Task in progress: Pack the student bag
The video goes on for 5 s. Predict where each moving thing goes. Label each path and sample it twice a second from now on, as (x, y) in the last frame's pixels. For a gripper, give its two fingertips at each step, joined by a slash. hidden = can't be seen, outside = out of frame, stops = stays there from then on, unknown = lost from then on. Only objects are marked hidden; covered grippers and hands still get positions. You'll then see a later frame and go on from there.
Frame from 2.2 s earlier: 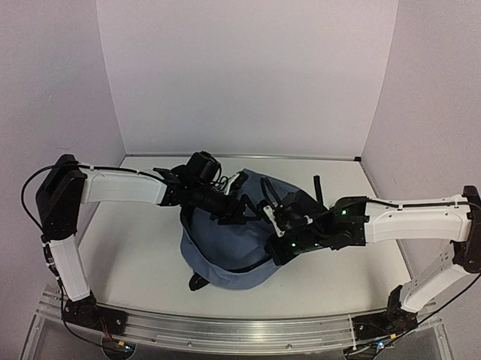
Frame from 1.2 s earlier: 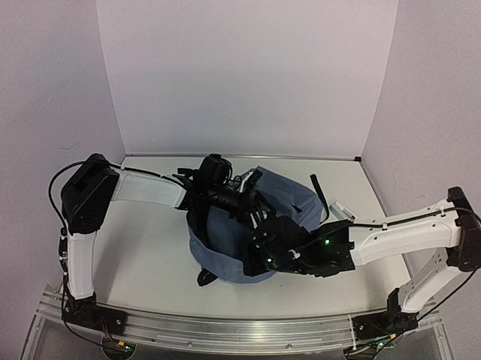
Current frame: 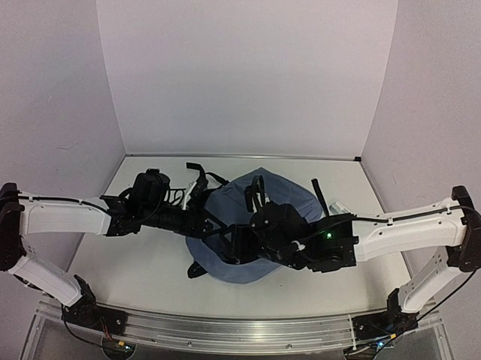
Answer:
robot's left gripper: (213, 226)/(226, 228) (221, 236)/(236, 242) (231, 254)/(241, 259) (230, 262)/(237, 266) (236, 268)/(237, 269) (237, 263)/(237, 263) (234, 253)/(235, 253) (234, 247)/(242, 255) (245, 259)/(252, 264) (245, 265)/(250, 268) (247, 266)/(247, 266)
robot's right gripper: (222, 233)/(242, 232) (250, 218)/(270, 221) (257, 222)/(277, 224) (260, 229)/(281, 231) (265, 239)/(287, 244) (257, 249)/(279, 258) (269, 252)/(270, 252) (273, 250)/(274, 250) stops

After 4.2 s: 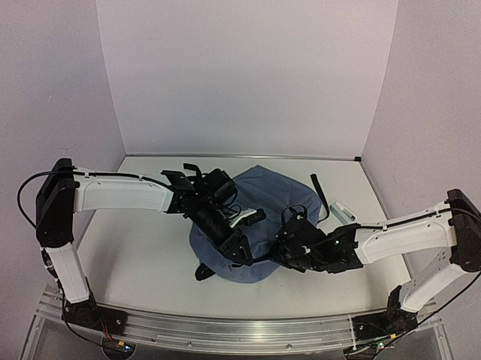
robot's left gripper: (245, 260)/(252, 265) (247, 266)/(248, 268) (247, 263)/(248, 263) (247, 253)/(247, 253) (232, 251)/(232, 251) (218, 244)/(218, 244) (215, 242)/(216, 242) (216, 246)/(216, 246) (217, 246)/(217, 246) (210, 241)/(210, 241) (197, 229)/(197, 229)
robot's right gripper: (273, 250)/(274, 251) (273, 250)/(274, 251) (274, 250)/(275, 250) (274, 250)/(275, 250) (276, 248)/(276, 248) (277, 245)/(277, 246) (277, 241)/(277, 241) (250, 231)/(266, 226) (225, 257)/(239, 245) (237, 250)/(238, 250) (243, 256)/(243, 255)

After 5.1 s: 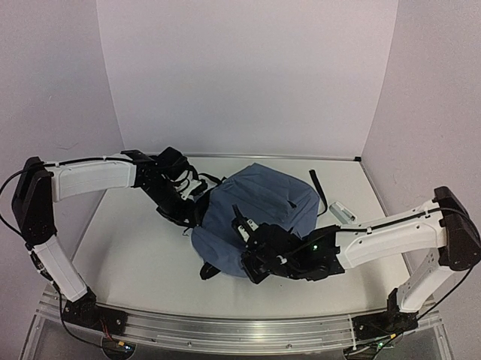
blue-grey backpack: (254, 219) (254, 220) (254, 221) (255, 223) (256, 225) (255, 229) (255, 229) (245, 225) (239, 223) stops
robot's left gripper: (193, 225)/(193, 226) (193, 212)/(193, 212) (202, 220)/(202, 220) (197, 219)/(197, 219) (199, 205)/(199, 205) (205, 200)/(206, 200) (192, 176)/(209, 177) (147, 191)/(167, 182) (157, 226)/(176, 210) (177, 245)/(189, 236) (182, 236)/(182, 235)
robot's right gripper: (245, 257)/(245, 256) (250, 260)/(250, 259) (206, 247)/(230, 235) (207, 239)/(210, 237) (215, 245)/(216, 245) (212, 254)/(212, 253) (218, 245)/(219, 245) (175, 208)/(179, 207) (214, 172)/(249, 169) (273, 185)/(298, 186) (281, 195)/(283, 195)

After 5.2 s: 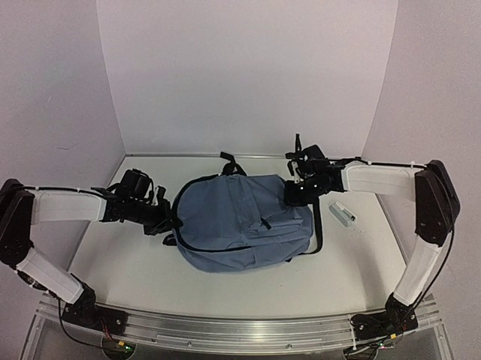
blue-grey backpack: (241, 222) (234, 230) (234, 231) (234, 231) (234, 231) (234, 231) (234, 231) (234, 231) (233, 233) stops
robot's left gripper: (180, 224)/(181, 224) (186, 185)/(191, 182) (159, 184)/(176, 174) (171, 228)/(188, 217) (160, 232)/(179, 219) (170, 234)/(183, 225) (177, 229)/(178, 229) (177, 227)/(178, 227) (171, 230)/(172, 229) (168, 231)/(171, 230) (168, 198)/(189, 193)
robot's right gripper: (285, 201)/(286, 201) (262, 243)/(267, 243) (242, 222)/(259, 222) (217, 241)/(227, 242) (212, 240)/(223, 240) (215, 235)/(222, 235) (220, 233)/(221, 233) (225, 221)/(226, 221) (255, 203)/(255, 203) (268, 192)/(269, 192) (267, 173)/(296, 177)

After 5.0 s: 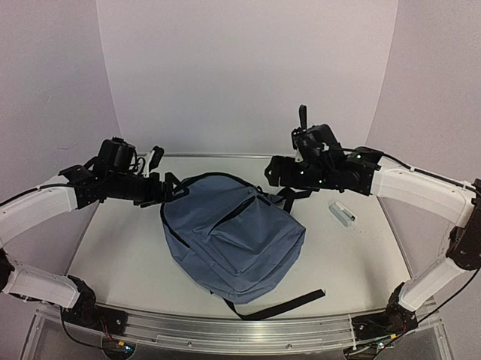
blue-grey backpack: (232, 235) (231, 235) (230, 234) (227, 225) (232, 218) (232, 218) (231, 220) (229, 222) (228, 223) (235, 221) (244, 222)
robot's left gripper: (168, 198)/(189, 193) (214, 209)/(236, 215) (222, 211)/(227, 212) (221, 209)/(222, 209) (200, 211)/(208, 210) (222, 188)/(244, 189) (222, 201)/(228, 202) (221, 203)/(221, 203) (220, 208)/(220, 208) (211, 207)/(211, 207) (224, 204)/(233, 203)
robot's right gripper: (267, 173)/(296, 177) (282, 223)/(305, 233) (273, 230)/(283, 236) (276, 202)/(276, 202) (268, 178)/(286, 180) (268, 188)/(291, 191) (269, 192)/(292, 195) (231, 208)/(257, 206) (224, 223)/(253, 220) (242, 210)/(259, 209) (267, 204)/(268, 204)

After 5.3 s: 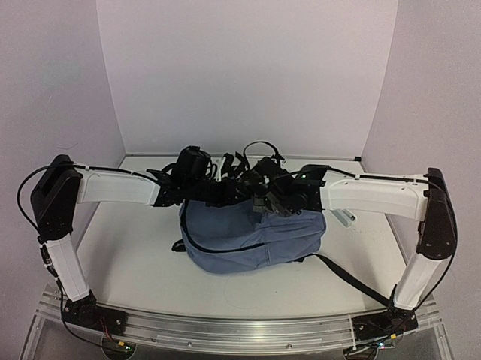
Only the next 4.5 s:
pale blue stapler: (342, 214) (342, 214) (342, 214) (342, 214) (341, 214) (337, 207) (329, 174) (315, 153) (279, 155) (244, 157)
robot's left gripper: (243, 198)/(249, 197) (256, 205)/(260, 204) (251, 202)/(258, 199) (203, 202)/(223, 195) (172, 202)/(196, 191) (170, 206)/(194, 195) (176, 207)/(198, 198) (220, 181)/(235, 179) (245, 165)/(252, 164) (250, 155)/(252, 153)
robot's right gripper: (268, 198)/(269, 198) (265, 202)/(266, 202) (261, 193)/(274, 195) (311, 179)/(340, 187) (335, 210)/(360, 214) (332, 216)/(351, 218) (335, 214)/(344, 215) (304, 156)/(311, 158) (252, 171)/(256, 172) (243, 177)/(247, 178)

